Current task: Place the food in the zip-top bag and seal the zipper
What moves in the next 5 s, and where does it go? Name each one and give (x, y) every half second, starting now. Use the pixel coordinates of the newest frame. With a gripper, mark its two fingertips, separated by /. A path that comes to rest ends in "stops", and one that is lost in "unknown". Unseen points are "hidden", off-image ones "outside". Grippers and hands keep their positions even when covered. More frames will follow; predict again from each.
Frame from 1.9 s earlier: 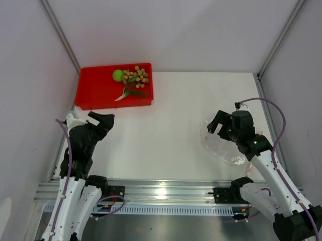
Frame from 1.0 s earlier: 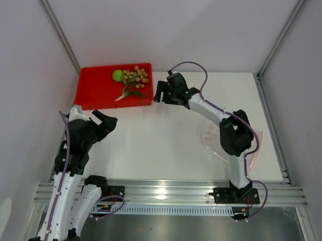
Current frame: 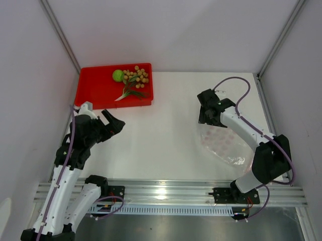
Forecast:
clear zip-top bag: (230, 143) (226, 139) (214, 128) (207, 121) (206, 120) (206, 118) (205, 116) (203, 112) (202, 110) stops
robot's left gripper: (110, 131)/(124, 123) (113, 131)/(127, 124) (114, 132)/(128, 125) (116, 132)/(129, 128) (123, 133)/(134, 130) (124, 132)/(135, 129) (124, 132)/(135, 129) (123, 132)/(135, 129) (128, 132)/(138, 130) stops
robot's right gripper: (206, 122)/(222, 125) (190, 134)/(205, 137) (173, 96)/(184, 103) (191, 116)/(210, 114) (218, 141)/(233, 130) (216, 144)/(225, 130) (215, 140)/(222, 126) (214, 131)/(215, 129) (199, 114)/(199, 114) (215, 134)/(219, 128) (216, 133)/(218, 127)

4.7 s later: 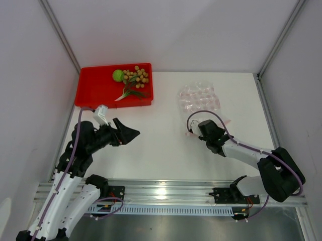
clear zip-top bag: (201, 108) (201, 108) (200, 107) (194, 103) (179, 104) (181, 121) (175, 129) (173, 130) (172, 130) (172, 131) (170, 129)
robot's left gripper: (129, 133)/(139, 132) (128, 134)/(139, 132) (128, 134)/(138, 132) (128, 137)/(139, 135) (129, 137)/(139, 135) (137, 139)/(147, 139) (148, 139)/(158, 140) (157, 136)/(157, 136) (163, 136)/(163, 136) stops
robot's right gripper: (217, 135)/(220, 129) (213, 130)/(215, 124) (210, 124)/(210, 123) (198, 118)/(198, 118) (185, 118)/(185, 118) (174, 129)/(174, 129) (163, 131)/(163, 131) (166, 131)/(166, 131) (167, 133)/(175, 131) (163, 132)/(179, 129) (167, 128)/(169, 128)

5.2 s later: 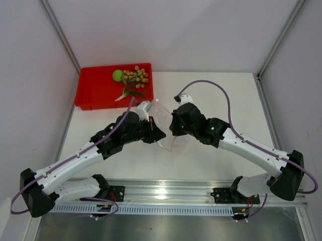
clear zip-top bag: (170, 128) (175, 123) (184, 125) (195, 123) (203, 121) (203, 120) (203, 119) (203, 120) (203, 121) stops
green onion: (131, 93) (131, 93) (131, 93) (131, 93) (131, 93) (131, 93) (131, 94) (131, 96) (131, 97) (129, 94) (135, 88)
robot's left gripper: (165, 135)/(165, 135) (164, 133)/(164, 133) (159, 129)/(173, 132) (131, 97)/(147, 93) (126, 82)/(140, 74) (132, 90)/(144, 81) (134, 98)/(144, 89) (135, 101)/(146, 92) (141, 103)/(145, 99) (141, 97)/(141, 97) (138, 88)/(138, 88)
robot's right gripper: (171, 127)/(171, 127) (188, 122)/(188, 122) (191, 125)/(191, 125) (199, 120)/(199, 120) (200, 118)/(200, 118) (200, 117)/(200, 117) (199, 117)/(199, 117) (199, 119)/(199, 119) (199, 120)/(199, 120) stops

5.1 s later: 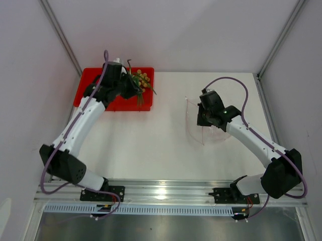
clear zip-top bag: (206, 123) (204, 123) (203, 123) (201, 122) (200, 122) (198, 122) (198, 123) (197, 123) stops
green onion: (137, 86) (154, 106) (162, 127) (166, 129) (164, 126) (167, 123) (171, 127) (172, 126) (171, 124) (174, 125) (175, 130)
robot's left gripper: (141, 91)/(141, 91) (158, 120)/(158, 120) (160, 141)/(160, 141) (166, 140)/(166, 140) (162, 139)/(162, 139) (166, 137)/(166, 137) (171, 139)/(171, 139) (172, 137)/(172, 137) (170, 137)/(169, 137) (173, 137)/(173, 137) (175, 141)/(175, 141)
robot's right gripper: (199, 122)/(199, 122) (196, 122)/(196, 122) (194, 121)/(194, 121) (192, 119)/(192, 119) (191, 120)/(191, 120) (188, 120)/(188, 120) stops

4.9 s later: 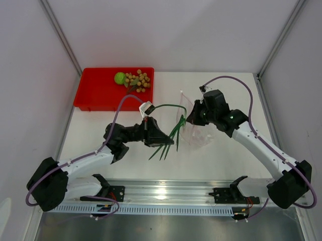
clear zip-top bag: (196, 123) (189, 124) (183, 128) (187, 133) (189, 132) (196, 130) (199, 127) (199, 130) stops
green onion: (175, 130) (177, 132) (176, 129) (179, 124) (184, 125) (190, 123) (193, 120) (192, 123) (192, 125) stops
robot's left gripper: (174, 141)/(174, 141) (180, 138)/(180, 138) (178, 133)/(179, 133) (173, 130)/(179, 125) (160, 126)/(173, 123) (134, 106)/(152, 103) (126, 82)/(142, 84) (130, 70)/(142, 76) (136, 76)/(148, 82) (135, 81)/(146, 86) (135, 83)/(141, 87)
robot's right gripper: (187, 120)/(187, 120) (184, 120)/(184, 120) (179, 127)/(179, 127) (178, 128)/(178, 128) (181, 128)/(181, 128) (188, 127)/(188, 127) (191, 125)/(191, 125) (189, 128)/(189, 128) (190, 129)/(190, 129) stops

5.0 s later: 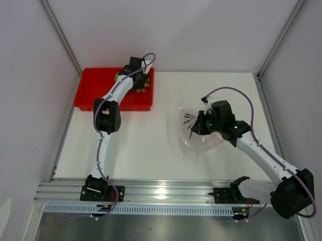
clear zip-top bag: (201, 130) (201, 130) (201, 130) (201, 130) (200, 127) (199, 127) (194, 128) (186, 130) (187, 132) (189, 134) (193, 138)
bunch of yellow-brown longans: (138, 81) (138, 81) (138, 81) (139, 85) (147, 93) (156, 103) (169, 115) (177, 128) (176, 127) (176, 129) (179, 137)
robot's left gripper: (135, 83)/(141, 87) (137, 83)/(141, 85) (139, 83)/(139, 83) (133, 77)/(133, 77) (134, 73)/(134, 73) (154, 114)/(154, 114) (166, 125)/(166, 125) (171, 127)/(171, 127) (174, 125)/(174, 125) (171, 132)/(172, 132) (172, 131)/(172, 132)
robot's right gripper: (192, 129)/(192, 129) (191, 129)/(191, 129) (191, 129)/(191, 129) (190, 129)/(190, 129) (190, 123)/(190, 123) (189, 124)/(189, 124) (183, 126)/(183, 126) (177, 126)/(177, 126) (177, 126)/(177, 126) (173, 122)/(173, 122) (170, 123)/(170, 123)

